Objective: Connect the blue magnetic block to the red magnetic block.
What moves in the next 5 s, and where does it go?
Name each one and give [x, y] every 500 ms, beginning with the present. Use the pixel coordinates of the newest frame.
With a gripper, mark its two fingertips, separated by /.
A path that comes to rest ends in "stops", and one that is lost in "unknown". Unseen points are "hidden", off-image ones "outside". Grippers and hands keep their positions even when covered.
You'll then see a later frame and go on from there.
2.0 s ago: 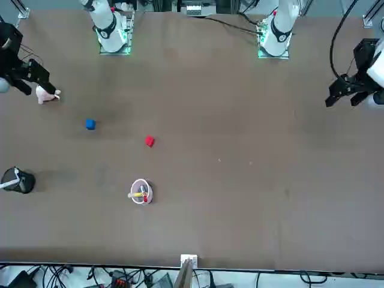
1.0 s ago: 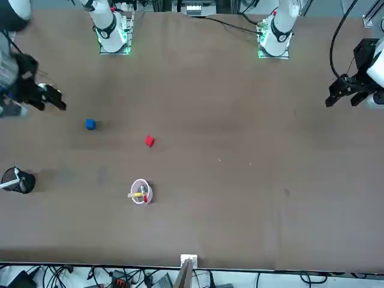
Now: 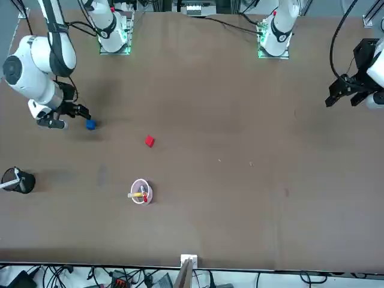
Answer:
blue magnetic block: [91, 124] [91, 124] [90, 124] [90, 125] [90, 130] [91, 135] [92, 140] [94, 144] stops
left gripper: [73, 117]/[90, 118] [80, 119]/[95, 122] [84, 123]/[97, 125] [85, 125]/[96, 127] [86, 129]/[96, 131] [86, 134]/[97, 136] [88, 139]/[98, 141] [89, 143]/[100, 145] [87, 142]/[100, 144] [101, 141]/[113, 144] [120, 140]/[131, 144]

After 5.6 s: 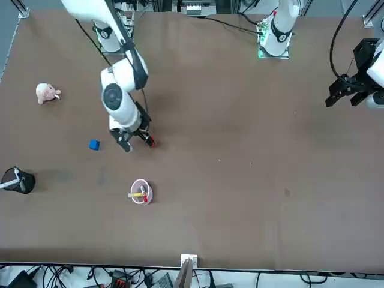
red magnetic block: [149, 141] [149, 141] [149, 141] [149, 141] [130, 145] [104, 150] [98, 151] [103, 149] [104, 147] [102, 147] [100, 147]
left gripper: [144, 139]/[154, 144] [146, 138]/[155, 144] [147, 138]/[155, 145] [147, 139]/[154, 145] [128, 141]/[132, 150] [104, 144]/[103, 157] [99, 145]/[97, 157] [104, 143]/[102, 156] [105, 141]/[103, 154] [104, 141]/[102, 153] [102, 141]/[100, 154]

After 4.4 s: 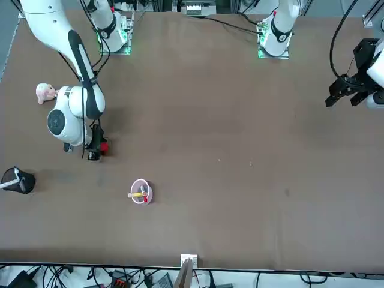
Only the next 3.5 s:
left gripper: [105, 140]/[103, 153] [102, 141]/[100, 154] [103, 140]/[100, 154] [99, 135]/[97, 155] [90, 130]/[92, 153] [69, 127]/[80, 145] [47, 121]/[65, 131] [30, 116]/[54, 118]

